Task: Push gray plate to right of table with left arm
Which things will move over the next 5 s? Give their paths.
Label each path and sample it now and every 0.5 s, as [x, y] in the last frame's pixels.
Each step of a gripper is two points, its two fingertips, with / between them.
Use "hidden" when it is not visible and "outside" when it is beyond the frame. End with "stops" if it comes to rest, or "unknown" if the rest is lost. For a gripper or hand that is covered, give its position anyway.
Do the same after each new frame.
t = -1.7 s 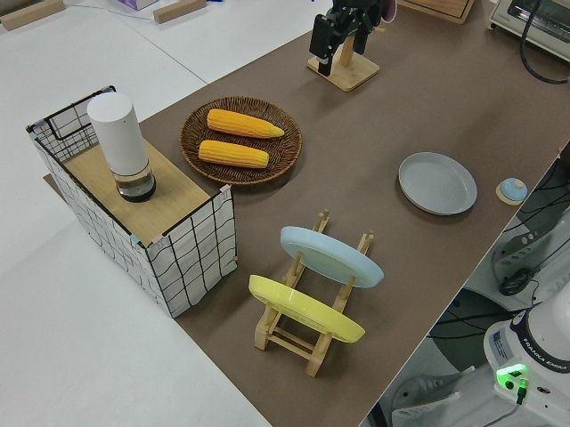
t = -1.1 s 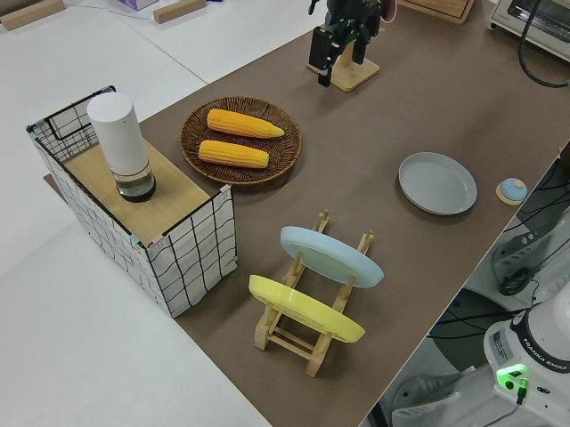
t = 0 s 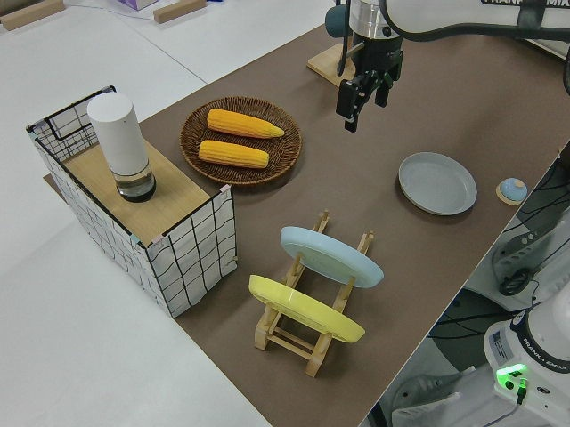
black robot gripper: [351, 130]/[380, 106] [369, 149]/[396, 125] [387, 168]/[411, 143] [404, 186]/[426, 162] [408, 193]/[430, 170] [408, 198]/[430, 175] [407, 202]/[429, 178] [405, 206]/[428, 182] [407, 203]/[423, 187] [410, 200]/[417, 192] [413, 197]/[417, 193]

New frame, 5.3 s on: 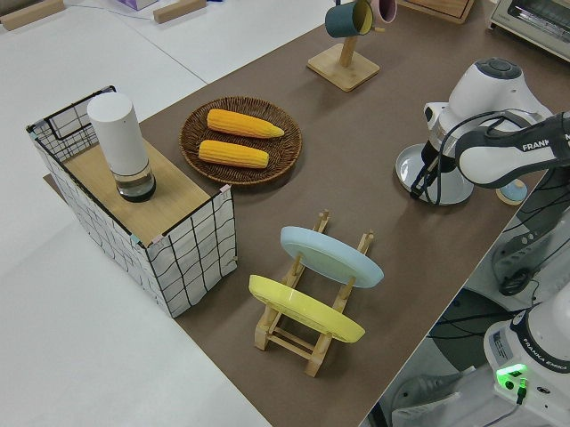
gray plate: [435, 174] [445, 163] [455, 151] [469, 140] [482, 130] [492, 120] [501, 109] [502, 107] stops
black robot gripper: [414, 197]/[418, 192] [428, 185]/[431, 181] [443, 174]/[445, 170] [460, 163]/[463, 159] [476, 153]/[478, 149] [488, 143]/[490, 139] [497, 132]/[500, 127] [497, 131]/[504, 122] [497, 131]/[508, 116] [489, 114]/[502, 97] [478, 90]/[491, 72]

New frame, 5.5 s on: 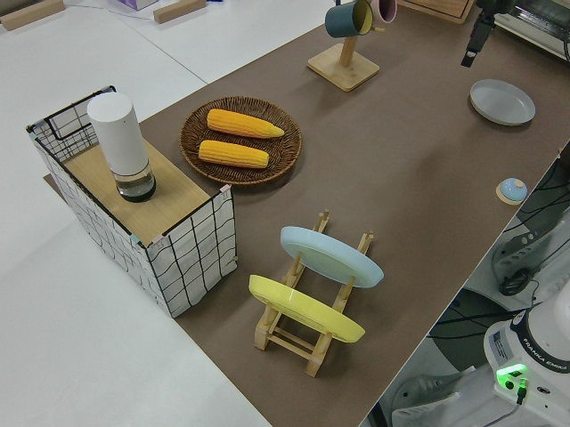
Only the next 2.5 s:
black robot gripper: [466, 65]/[480, 45] [422, 37]/[437, 20] [377, 49]/[398, 32] [351, 64]/[377, 46] [339, 80]/[367, 60] [326, 95]/[357, 74]

